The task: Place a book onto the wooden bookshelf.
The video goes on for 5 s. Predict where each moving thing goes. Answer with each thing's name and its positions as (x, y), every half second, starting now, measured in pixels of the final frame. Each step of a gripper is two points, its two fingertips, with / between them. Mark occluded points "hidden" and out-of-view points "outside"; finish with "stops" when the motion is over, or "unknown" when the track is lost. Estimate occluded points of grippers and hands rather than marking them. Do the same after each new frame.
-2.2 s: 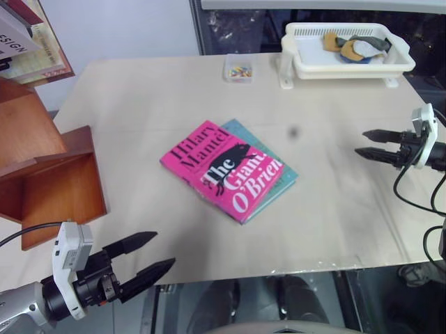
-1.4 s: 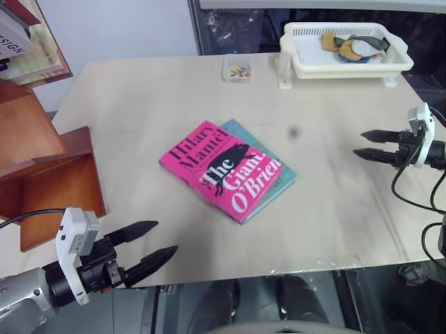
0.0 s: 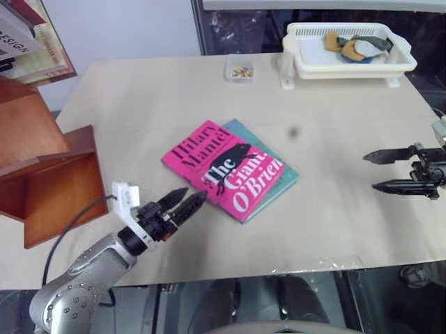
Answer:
pink hardcover book: (224, 170) (227, 169) (232, 166) (232, 163) (236, 141) (254, 116) (196, 99) (153, 87) (132, 81) (139, 116) (96, 116)
teal hardcover book: (240, 170) (243, 170) (248, 167) (251, 164) (251, 164) (250, 164) (249, 163) (247, 163) (245, 162) (239, 162) (238, 162)
left gripper: (189, 187)/(207, 191) (209, 189)/(214, 182) (217, 181)/(222, 171) (218, 178)/(222, 169) (220, 159)/(226, 156) (229, 125)/(238, 134) (183, 97)/(182, 108) (147, 79)/(141, 91) (128, 74)/(121, 87) (135, 108)/(130, 123) (90, 107)/(88, 126)
right gripper: (362, 158)/(371, 186) (365, 155)/(375, 184) (374, 154)/(383, 184) (378, 154)/(388, 185) (373, 153)/(383, 183) (362, 148)/(371, 177) (349, 129)/(355, 157) (335, 111)/(341, 134) (321, 94)/(327, 109) (315, 93)/(319, 108) (310, 90)/(313, 104)

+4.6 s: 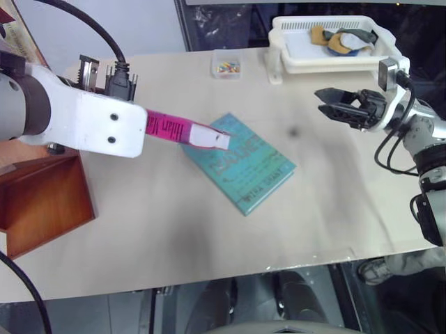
pink hardcover book: (141, 125) (84, 114) (37, 122) (11, 134) (3, 143) (0, 150) (2, 156) (11, 155) (16, 153) (17, 153) (20, 151)
left gripper: (137, 117)/(133, 132) (79, 105)/(77, 125) outside outside outside outside outside outside outside (51, 133)/(77, 184) (119, 135)/(142, 174)
right gripper: (314, 93)/(318, 107) (309, 90)/(312, 104) (298, 85)/(303, 98) (288, 81)/(295, 94) (287, 78)/(294, 91) (287, 74)/(296, 89) (288, 74)/(297, 91) (289, 75)/(299, 93) (293, 76)/(302, 94) (303, 82)/(312, 100) (330, 101)/(343, 120)

